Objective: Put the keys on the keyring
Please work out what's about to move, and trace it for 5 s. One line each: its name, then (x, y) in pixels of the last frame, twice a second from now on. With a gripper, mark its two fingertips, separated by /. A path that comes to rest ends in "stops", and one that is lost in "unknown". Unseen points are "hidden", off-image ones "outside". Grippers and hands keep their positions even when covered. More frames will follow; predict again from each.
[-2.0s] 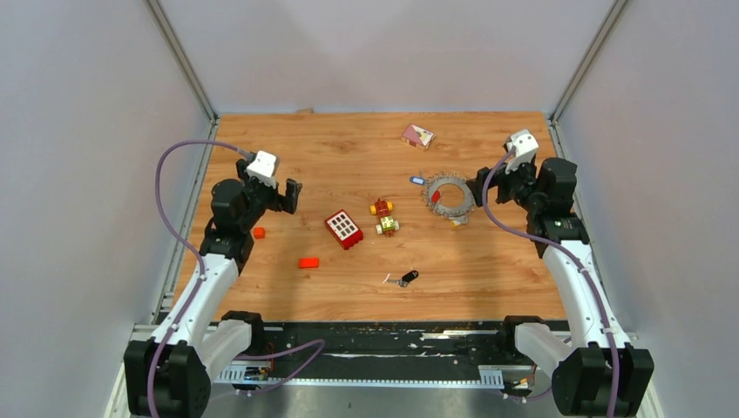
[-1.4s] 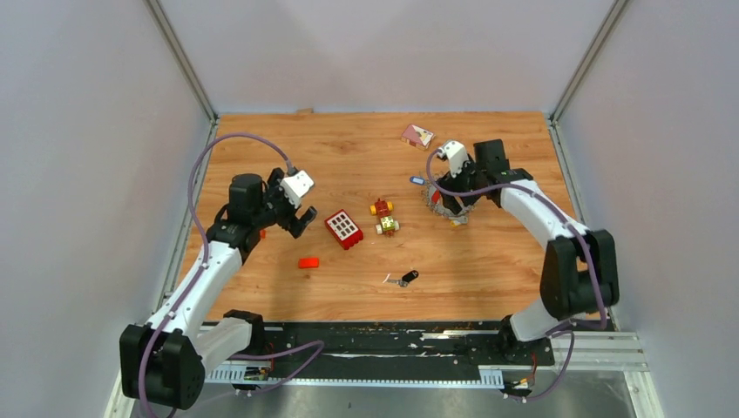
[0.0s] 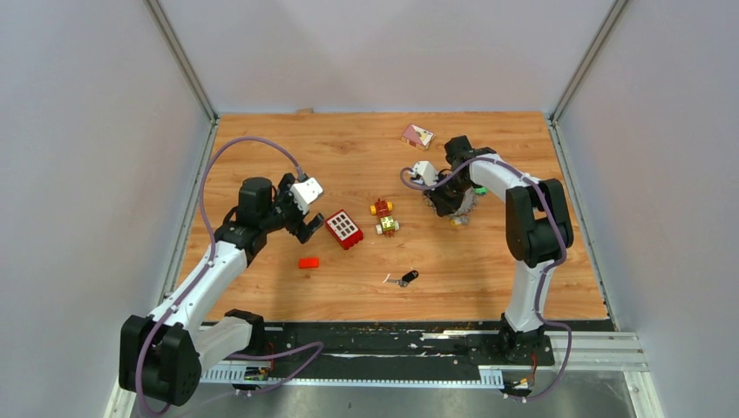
large metal keyring with tagged keys: (451, 201) (447, 207) (436, 219) stops
robot's left gripper: (304, 197)/(322, 222) (307, 196)/(324, 222) (327, 196)/(339, 221) (328, 204)/(339, 229) stops
robot's right gripper: (440, 215)/(441, 213) (434, 213)/(434, 212) (414, 222)/(414, 221) (419, 233)/(420, 231) (422, 237)/(424, 230) (421, 237)/(422, 233) (421, 239)/(422, 235) (419, 241)/(420, 236) (422, 237)/(423, 229) (426, 251)/(427, 240) (423, 238)/(423, 238)

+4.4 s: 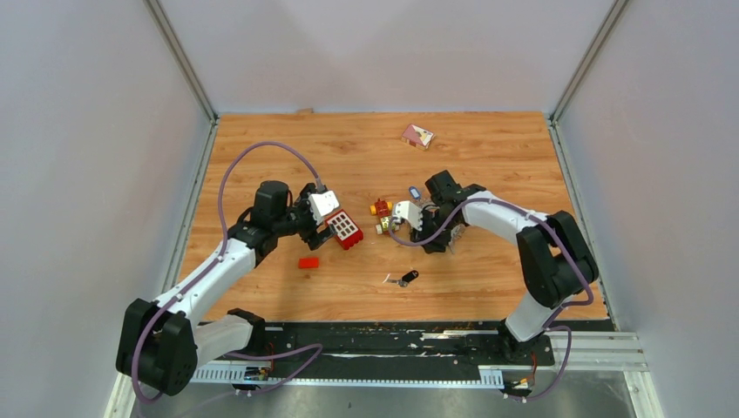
large metal keyring with tagged keys: (439, 223) (439, 222) (440, 222) (440, 224) (439, 222) (440, 221) (437, 220) (420, 212) (400, 217) (401, 220) (401, 224)
robot's left gripper: (325, 207)/(336, 233) (325, 207)/(336, 233) (325, 208)/(337, 233) (335, 207)/(343, 232) (333, 212)/(342, 237) (333, 213)/(340, 239) (333, 213)/(340, 239) (359, 191)/(363, 215) (389, 187)/(389, 208) (391, 201)/(391, 206) (394, 203)/(394, 207)
robot's right gripper: (427, 251)/(428, 240) (424, 239)/(424, 238) (420, 235)/(420, 234) (422, 237)/(423, 225) (423, 242)/(424, 229) (421, 234)/(421, 231) (422, 233)/(422, 232) (408, 206)/(408, 205) (396, 203)/(396, 202) stops

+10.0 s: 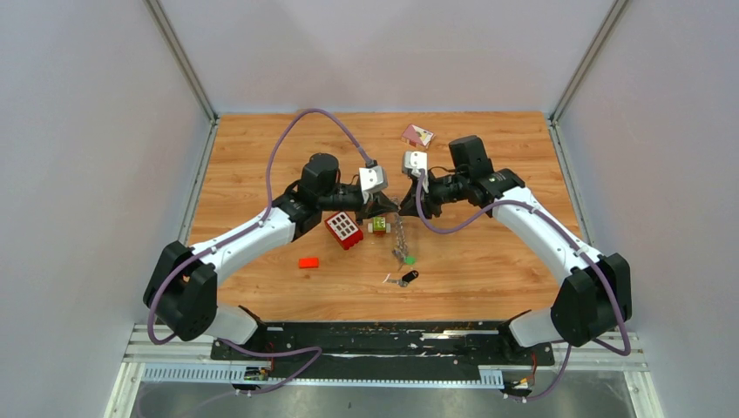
large metal keyring with tagged keys: (400, 232) (395, 230) (398, 223) (398, 221) (391, 225) (389, 230) (387, 233) (387, 232) (380, 234) (374, 241) (376, 241)
robot's left gripper: (398, 209)/(398, 209) (398, 207)/(398, 207) (387, 183)/(390, 206) (390, 197)/(390, 208) (385, 206)/(386, 213) (385, 213)/(385, 220) (388, 214)/(388, 219) (389, 215)/(389, 215) (382, 218)/(382, 218) (372, 225)/(372, 225) (378, 229)/(378, 229)
robot's right gripper: (400, 212)/(400, 206) (400, 209)/(400, 208) (407, 199)/(407, 198) (400, 206)/(400, 205) (394, 210)/(394, 209) (390, 216)/(390, 215) (389, 217)/(388, 216) (389, 215)/(389, 214) (396, 227)/(394, 211) (401, 231)/(399, 216) (393, 233)/(391, 220)

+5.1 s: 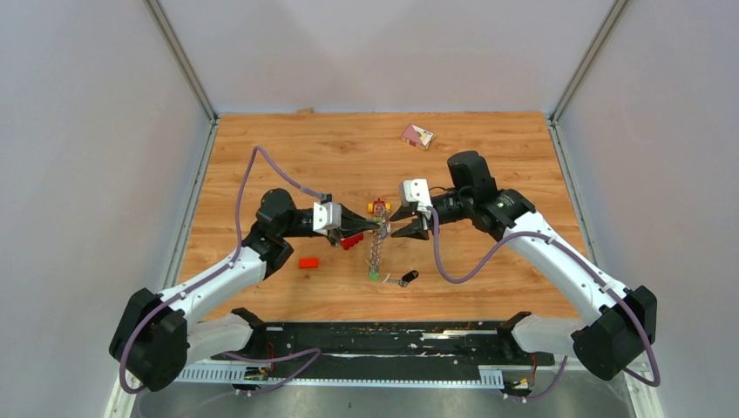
robot's left gripper: (380, 225)/(380, 225) (383, 221)/(383, 221) (384, 221)/(384, 221) (384, 220)/(384, 220) (384, 221)/(384, 221) (382, 197)/(384, 213) (383, 207)/(383, 210) stops
robot's right gripper: (391, 234)/(389, 221) (391, 229)/(390, 218) (390, 224)/(389, 214) (387, 225)/(386, 216) (385, 223)/(384, 222) (387, 217)/(387, 216) (389, 214)/(389, 214) (390, 215)/(390, 214) (392, 222)/(393, 210) (392, 220)/(393, 205) (387, 212)/(387, 206)

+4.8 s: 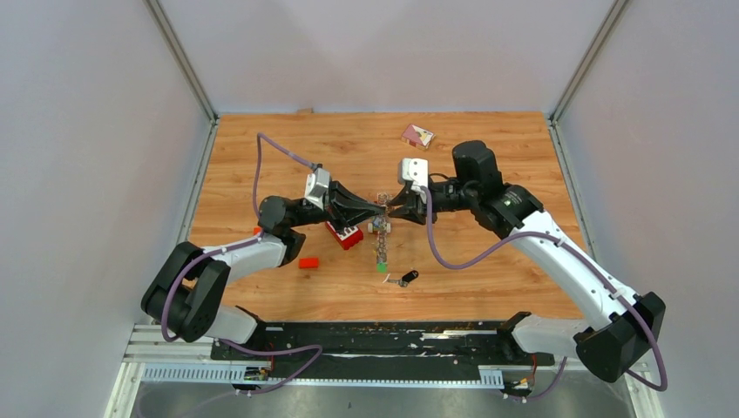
large metal keyring with tagged keys: (381, 230) (383, 229) (390, 229) (392, 236) (396, 230) (395, 231) (391, 234) (382, 240) (374, 250) (370, 258) (367, 261)
robot's left gripper: (384, 209)/(384, 209) (385, 209)/(385, 209) (384, 202)/(385, 211) (388, 207)/(389, 219) (390, 213)/(390, 217) (391, 214)/(391, 214) (389, 217)/(389, 217) (383, 230)/(383, 230) (370, 238)/(370, 238) (364, 245)/(364, 245) (364, 246)/(364, 246)
robot's right gripper: (388, 214)/(389, 205) (386, 211)/(386, 210) (391, 210)/(391, 209) (393, 215)/(393, 214) (393, 214)/(393, 213) (392, 215)/(392, 214) (394, 219)/(395, 211) (402, 226)/(403, 213) (403, 231)/(404, 219) stops

